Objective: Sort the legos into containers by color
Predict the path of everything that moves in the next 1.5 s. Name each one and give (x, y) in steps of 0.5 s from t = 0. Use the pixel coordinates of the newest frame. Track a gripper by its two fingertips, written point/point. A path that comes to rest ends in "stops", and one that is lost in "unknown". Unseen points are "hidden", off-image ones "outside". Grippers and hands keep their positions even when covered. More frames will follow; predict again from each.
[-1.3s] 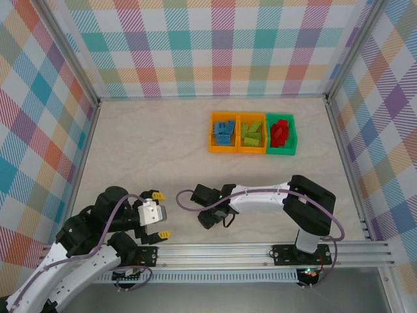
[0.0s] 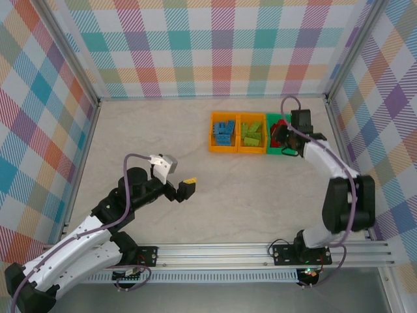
robot's left gripper: (177, 163)/(196, 179) (139, 165)/(164, 165) (122, 168)/(146, 165) (129, 159)/(151, 156)
robot's right gripper: (277, 134)/(282, 137) (273, 122)/(288, 129) (280, 169)/(303, 172) (279, 152)/(301, 154)

